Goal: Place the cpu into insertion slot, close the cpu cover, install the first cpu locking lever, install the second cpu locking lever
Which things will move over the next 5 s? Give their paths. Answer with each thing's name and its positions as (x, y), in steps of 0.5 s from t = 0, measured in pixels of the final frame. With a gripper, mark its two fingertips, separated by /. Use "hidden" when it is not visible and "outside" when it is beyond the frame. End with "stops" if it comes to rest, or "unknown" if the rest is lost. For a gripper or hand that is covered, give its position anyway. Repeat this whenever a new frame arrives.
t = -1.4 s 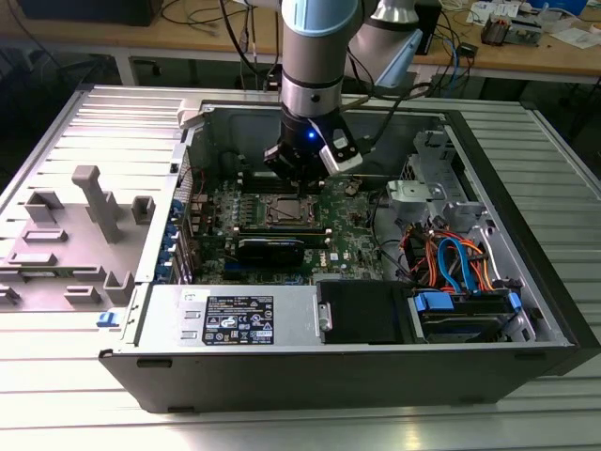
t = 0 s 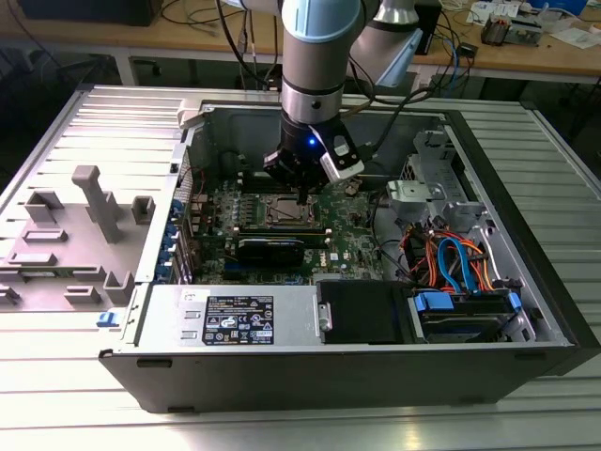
gripper: (302, 200)/(302, 200) (302, 200)/(302, 200) (302, 198)/(302, 198) (302, 200)/(302, 200) (303, 198)/(303, 198) (303, 201)/(302, 201) (298, 207)/(298, 207) (290, 209)/(290, 209) (285, 211)/(285, 211) stops

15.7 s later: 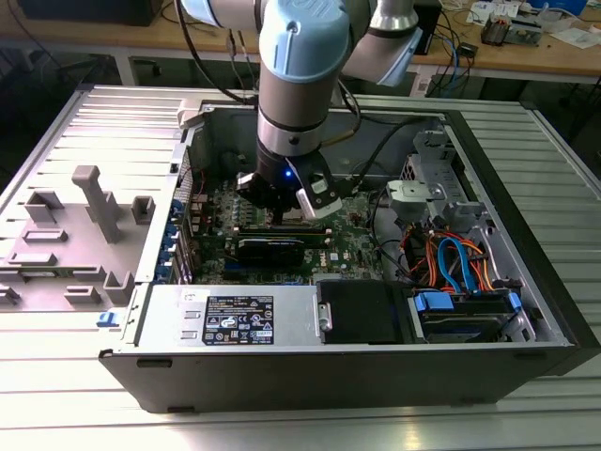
gripper: (277, 219)/(276, 219) (274, 222)/(273, 222) (271, 222)/(270, 222) (269, 224)/(269, 224) (269, 224)/(269, 224) (269, 224)/(269, 224) (267, 223)/(267, 223) (265, 223)/(265, 223) stops

